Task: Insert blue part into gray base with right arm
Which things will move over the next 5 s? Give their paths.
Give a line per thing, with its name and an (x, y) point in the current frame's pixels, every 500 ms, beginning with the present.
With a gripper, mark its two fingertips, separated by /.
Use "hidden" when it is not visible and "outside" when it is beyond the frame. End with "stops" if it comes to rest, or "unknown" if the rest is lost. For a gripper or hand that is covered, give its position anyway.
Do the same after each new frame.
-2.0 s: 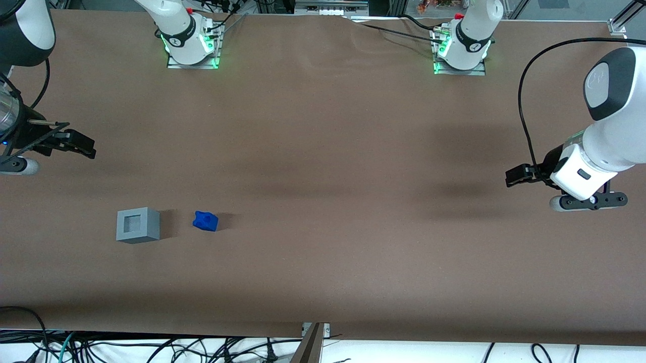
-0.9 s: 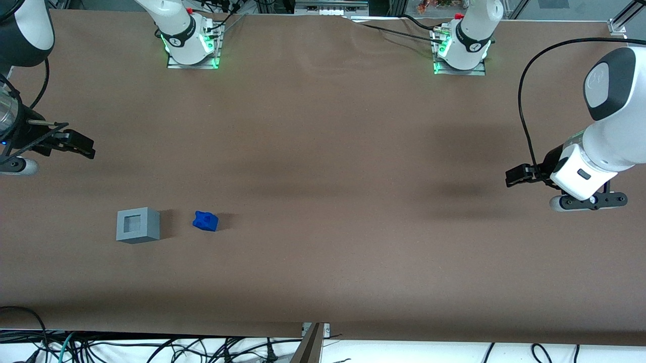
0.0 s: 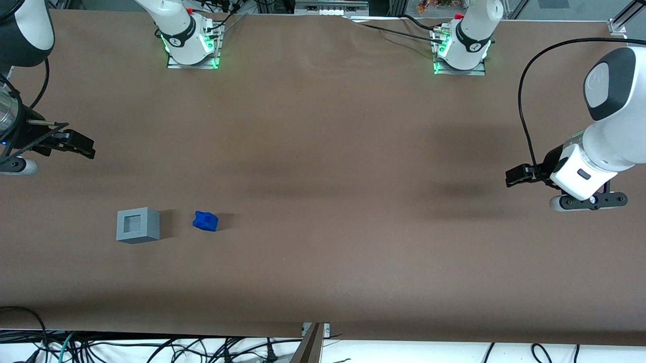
blue part: (206, 221) (206, 221) (206, 221) (206, 221) (206, 221) (207, 221) (208, 221) (188, 216) (145, 216) (126, 216) (125, 219)
gripper: (52, 153)/(91, 155) (63, 159)/(101, 160) (114, 192)/(150, 189) (159, 217)/(189, 218) (183, 221)/(211, 225) (189, 225)/(215, 228) (196, 225)/(211, 227) (183, 222)/(198, 223) (132, 222)/(149, 220) (103, 222)/(121, 219) (111, 225)/(127, 222)

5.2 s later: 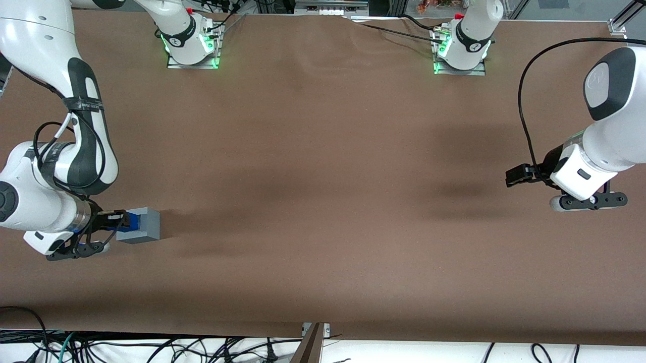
gripper: (111, 227)/(128, 225) (111, 231)/(128, 228) (114, 231)/(130, 229) (115, 231)/(131, 229) (109, 230)/(125, 228) (109, 230)/(125, 228) (110, 230)/(126, 228) (111, 229)/(127, 226) (117, 225)/(133, 223) (114, 226)/(133, 223) (91, 235)/(123, 231)

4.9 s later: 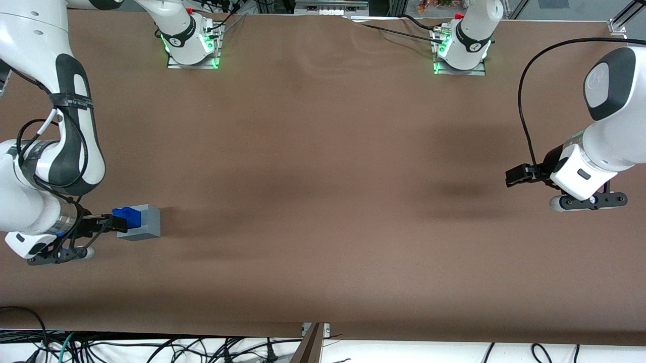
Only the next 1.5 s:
gripper: (94, 234)/(125, 230) (83, 229)/(120, 222) (33, 213)/(82, 204) (26, 162)/(70, 157)

